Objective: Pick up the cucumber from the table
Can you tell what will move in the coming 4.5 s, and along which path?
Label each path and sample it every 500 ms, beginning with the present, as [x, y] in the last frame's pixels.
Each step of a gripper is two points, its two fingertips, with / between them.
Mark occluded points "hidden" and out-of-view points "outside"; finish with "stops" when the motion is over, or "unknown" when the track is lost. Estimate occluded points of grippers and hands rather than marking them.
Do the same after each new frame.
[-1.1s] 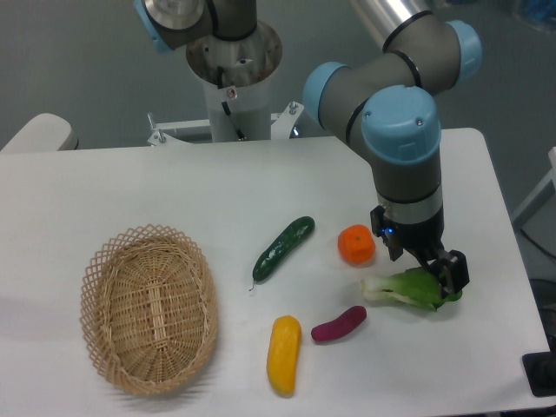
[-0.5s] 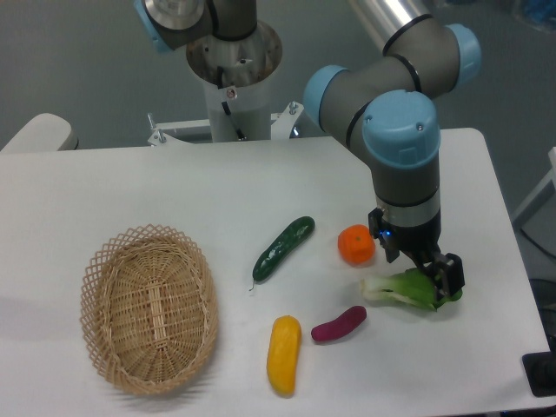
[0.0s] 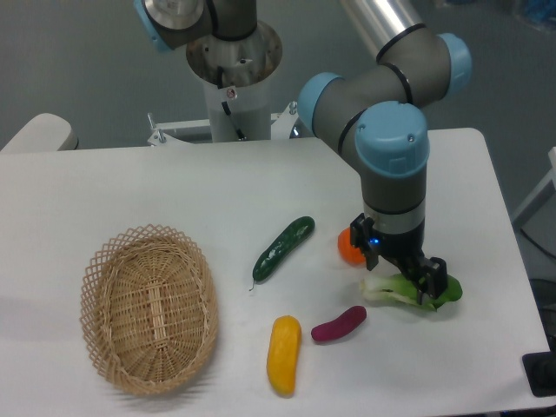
dark green cucumber: [283, 248] [283, 248] [283, 248] [283, 248] [283, 248] [283, 248] [280, 248] [273, 263] [266, 278] [260, 287]
gripper: [421, 298]/[375, 267] [374, 284]/[330, 259] [324, 259]/[287, 232] [296, 247]/[264, 219] [295, 252]/[263, 225] [291, 250]/[269, 231] [286, 246]/[279, 240] [296, 250]/[289, 244] [285, 275]/[275, 269] [267, 286]/[256, 281]

